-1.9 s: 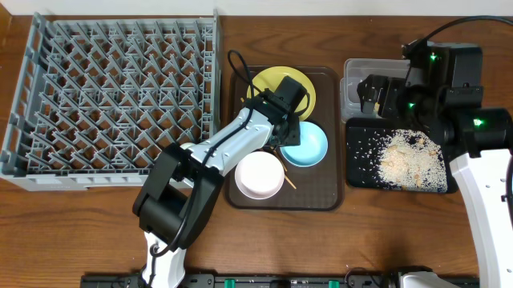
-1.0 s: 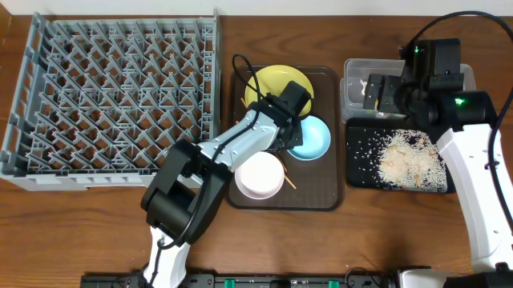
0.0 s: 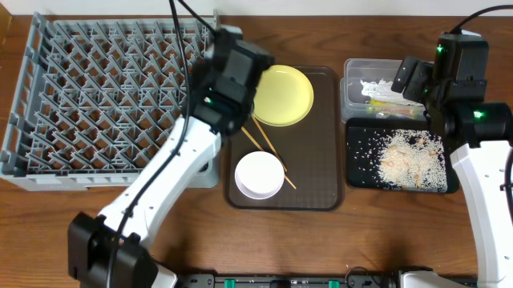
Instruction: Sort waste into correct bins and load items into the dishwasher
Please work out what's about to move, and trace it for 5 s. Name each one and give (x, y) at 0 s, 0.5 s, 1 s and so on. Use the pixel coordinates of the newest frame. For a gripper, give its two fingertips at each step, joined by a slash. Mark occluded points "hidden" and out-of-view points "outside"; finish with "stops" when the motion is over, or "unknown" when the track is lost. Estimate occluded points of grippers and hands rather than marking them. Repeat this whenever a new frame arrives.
light blue bowl: hidden hidden (166, 37) (167, 39) (173, 40) (190, 40) (188, 37) (166, 37) (165, 37) (170, 36) (172, 37)
robot's left gripper: (193, 55)/(195, 55) (164, 35)/(165, 36) (143, 37)/(145, 37) (149, 42)/(151, 42) (154, 47)/(157, 47) (176, 51)/(179, 51) (172, 37)/(174, 37) (149, 39)/(151, 39) (148, 41)/(150, 41) (153, 42)/(154, 42) (155, 36)/(156, 37)

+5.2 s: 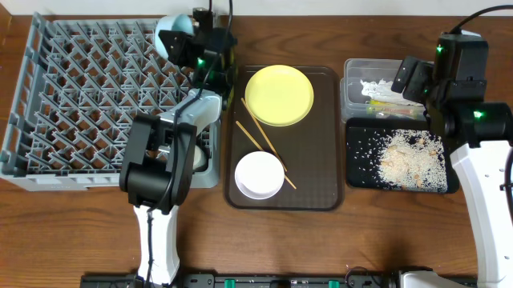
light blue bowl: (173, 37) (185, 42) (186, 49) (188, 64) stops
robot's left gripper: (159, 39)/(160, 39) (170, 43)/(172, 44) (176, 51)/(183, 52) (180, 58)/(197, 60) (200, 53)/(224, 55) (241, 69)/(273, 82) (247, 134)/(274, 140) (237, 158)/(261, 163) (231, 166)/(253, 174) (235, 173)/(248, 178) (245, 176)/(247, 176)

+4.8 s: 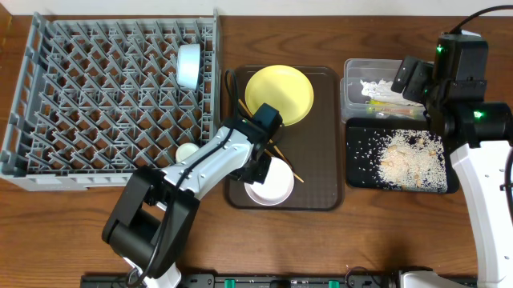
pale pink bowl: (269, 181) (266, 161) hidden (165, 85) (163, 89) (160, 93) (162, 96) (161, 95) (161, 94) (163, 96) (168, 95)
robot's left gripper: (245, 175)/(247, 175) (241, 155)/(242, 156) (190, 105)/(191, 106) (150, 87)/(152, 87) (147, 92)/(148, 92) (146, 91)/(147, 91) (157, 96)/(158, 96) (148, 94)/(149, 94) (155, 94)/(155, 94) stops

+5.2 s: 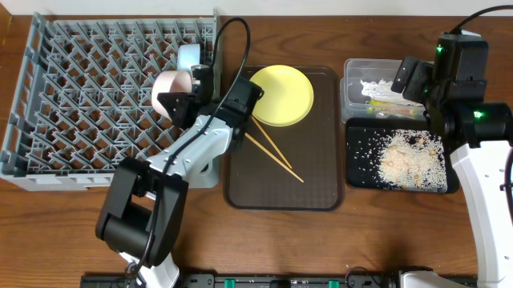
pale pink bowl: (172, 94) (183, 103) (190, 117) (194, 120) stops
yellow plate: (279, 95) (279, 95) (279, 95) (279, 95) (279, 95) (279, 95) (279, 95) (279, 95) (280, 95) (284, 96) (292, 101)
robot's left gripper: (158, 98)/(159, 98) (173, 100)/(178, 101) (181, 110)/(194, 116) (195, 107)/(221, 114) (237, 45)/(270, 47) (248, 68)/(274, 70) (236, 79)/(260, 79) (233, 83)/(257, 83) (241, 93)/(260, 92) (247, 101)/(258, 99) (273, 110)/(275, 110)

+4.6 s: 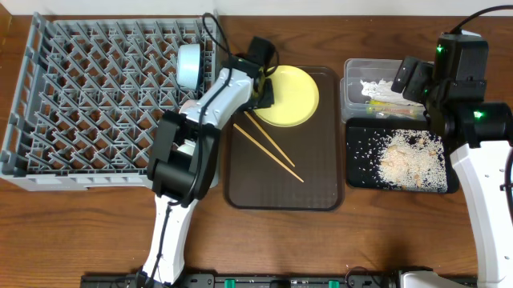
yellow plate: (285, 96) (294, 102) (303, 108) (304, 109) (304, 109) (304, 109) (304, 109) (305, 109) (305, 100) (296, 101) (288, 102)
robot's left gripper: (251, 102)/(262, 101) (273, 110)/(274, 110) (267, 106)/(268, 106) (259, 98)/(272, 96) (258, 97)/(278, 95) (261, 100)/(282, 99) (263, 102)/(284, 102) (269, 100)/(272, 100) (267, 99)/(268, 99) (255, 88)/(257, 88) (252, 77)/(257, 78)

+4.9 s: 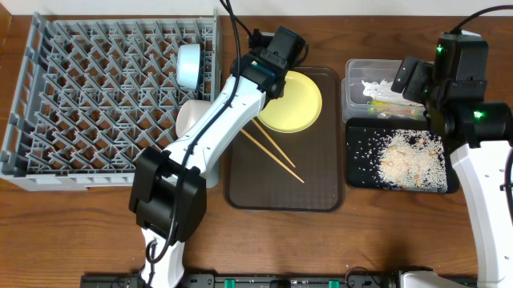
robot's left gripper: (251, 76)/(253, 76) (251, 91)/(269, 89) (251, 110)/(266, 102) (255, 112)/(268, 104) (263, 106)/(277, 98) (278, 112)/(294, 105) (297, 119)/(313, 113) (288, 112)/(305, 108) (255, 93)/(279, 89) (250, 103)/(273, 100) (258, 109)/(274, 104)

